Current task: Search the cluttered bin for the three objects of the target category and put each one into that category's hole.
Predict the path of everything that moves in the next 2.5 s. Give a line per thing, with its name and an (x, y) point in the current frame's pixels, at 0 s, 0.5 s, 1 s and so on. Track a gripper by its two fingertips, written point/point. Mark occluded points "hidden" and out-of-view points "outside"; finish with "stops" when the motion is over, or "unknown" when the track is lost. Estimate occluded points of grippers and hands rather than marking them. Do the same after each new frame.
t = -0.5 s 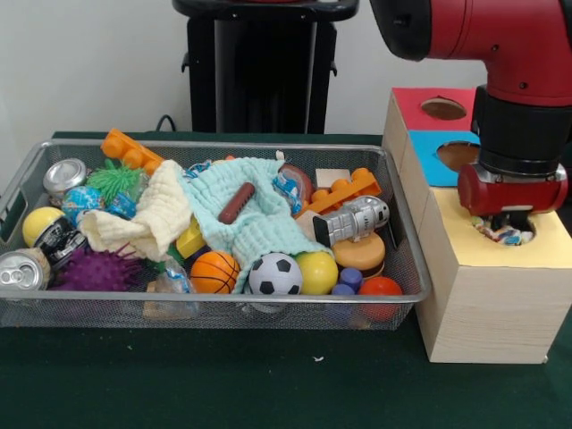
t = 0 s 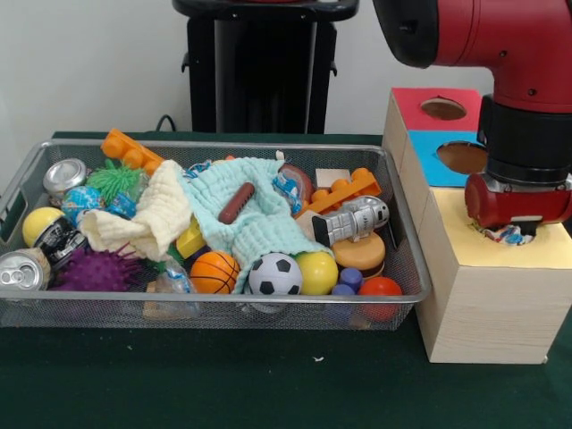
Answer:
colorful crumpled wrapper: (500, 228) (496, 220) (495, 214) (495, 214) (495, 214) (496, 219)
gripper: (504, 278)/(504, 278) (495, 247)/(495, 247) (502, 143)/(502, 143) (509, 147)/(509, 147) (497, 207)/(497, 207) (487, 238)/(487, 238)

